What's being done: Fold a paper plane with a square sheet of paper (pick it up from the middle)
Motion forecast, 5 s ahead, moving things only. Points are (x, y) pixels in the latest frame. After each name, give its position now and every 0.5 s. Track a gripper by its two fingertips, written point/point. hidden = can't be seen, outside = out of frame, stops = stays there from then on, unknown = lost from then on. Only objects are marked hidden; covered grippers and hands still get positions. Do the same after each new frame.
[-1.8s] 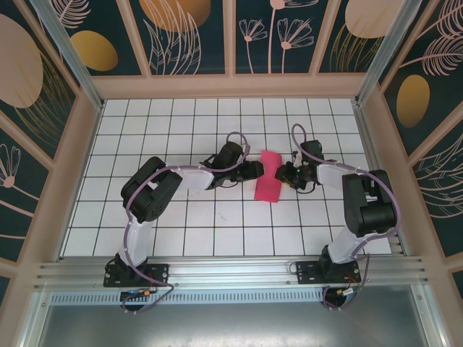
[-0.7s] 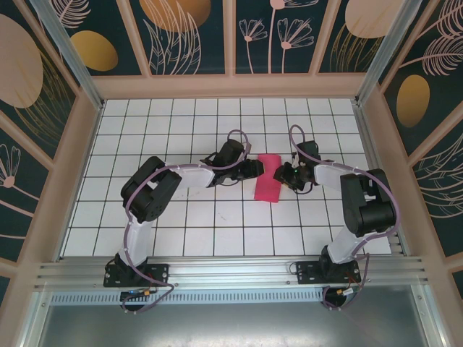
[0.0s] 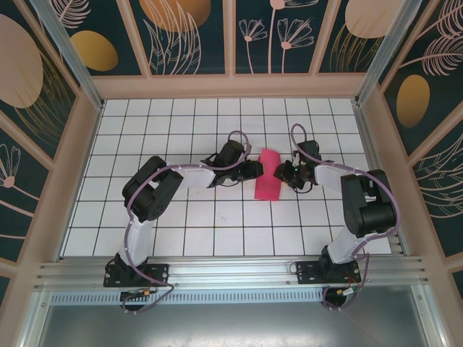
robot's right gripper: (276, 175)/(282, 179) (276, 176)/(282, 180) (277, 174)/(285, 179) (273, 176)/(278, 179) (273, 181)/(276, 183) (272, 184)/(275, 186) (271, 186)/(274, 189) (272, 195)/(275, 198) (274, 188)/(277, 191) (275, 190)/(279, 193) (275, 168)/(279, 170)

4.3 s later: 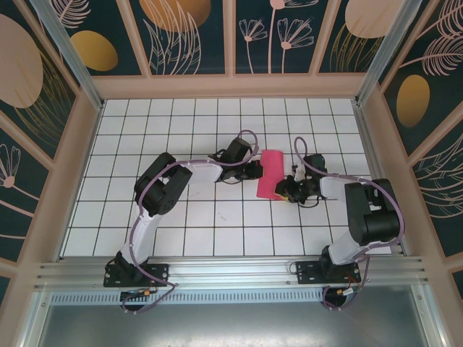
robot's right gripper: (275, 192)/(278, 194) (276, 168)/(280, 170) (277, 173)/(280, 176) (276, 159)/(279, 162) (277, 157)/(281, 160) (278, 156)/(281, 157) (280, 150)/(282, 151) (280, 153)/(282, 155) (281, 148)/(284, 150) (277, 165)/(279, 167) (274, 169)/(277, 171)

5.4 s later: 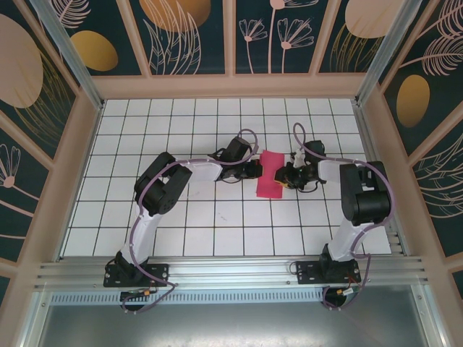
robot's right gripper: (274, 179)/(277, 182) (272, 189)/(276, 192) (274, 189)/(277, 191) (275, 195)/(279, 197) (273, 173)/(277, 175) (275, 165)/(279, 167) (275, 163)/(279, 166) (276, 152)/(279, 154) (276, 154)/(279, 157) (277, 154)/(280, 156) (277, 150)/(280, 153)

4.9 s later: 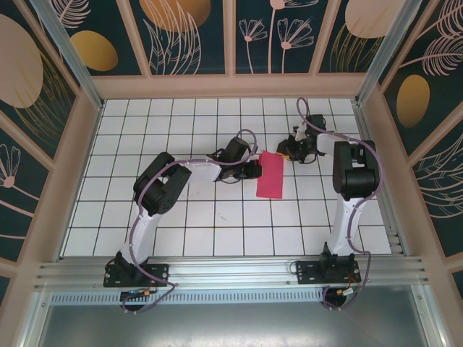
red folded paper: (271, 175) (271, 175) (270, 175) (270, 175) (270, 175) (269, 176) (268, 177) (255, 182) (244, 180) stops
robot's left gripper: (260, 173)/(261, 173) (260, 173)/(261, 173) (260, 173)/(261, 173) (260, 173)/(261, 173) (260, 173)/(260, 173) (260, 174)/(260, 174) (259, 174)/(260, 174) (246, 181)/(247, 180) (237, 174)/(238, 174) stops
robot's right gripper: (277, 152)/(280, 154) (277, 152)/(281, 154) (279, 150)/(282, 153) (276, 172)/(280, 175) (274, 181)/(278, 183) (273, 185)/(277, 188) (273, 195)/(277, 199) (265, 179)/(275, 179) (240, 203)/(252, 190) (238, 200)/(249, 186) (239, 194)/(244, 188)

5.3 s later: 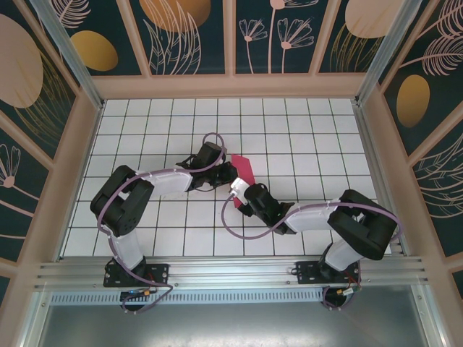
robot's left gripper: (234, 176)/(237, 175) (217, 167)/(231, 161) (223, 170)/(233, 166) (239, 162)/(246, 160) (241, 171)/(247, 168) (240, 172)/(245, 171) (238, 171)/(245, 169) (241, 157)/(249, 156) (243, 164)/(251, 162) (248, 164)/(253, 163) (244, 170)/(248, 170)

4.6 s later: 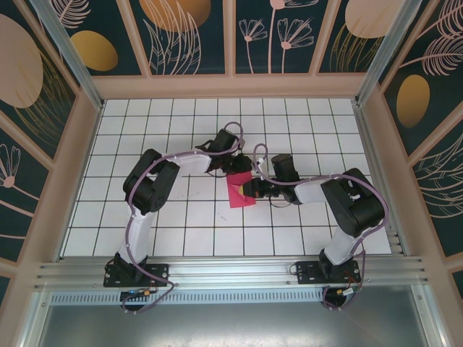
red folded paper: (240, 184) (239, 184) (239, 184) (238, 182) (238, 180) (237, 179) (237, 179) (237, 179) (236, 176) stops
robot's left gripper: (246, 168)/(251, 167) (244, 170)/(248, 170) (244, 169)/(248, 169) (245, 168)/(249, 168) (246, 167)/(250, 167) (245, 165)/(251, 165) (235, 153)/(241, 152) (238, 160)/(242, 159) (236, 162)/(240, 160) (234, 162)/(238, 161) (233, 165)/(234, 164)
robot's right gripper: (240, 190)/(240, 190) (243, 186)/(244, 186) (248, 186)/(248, 186) (245, 184)/(246, 184) (244, 180)/(244, 180) stops

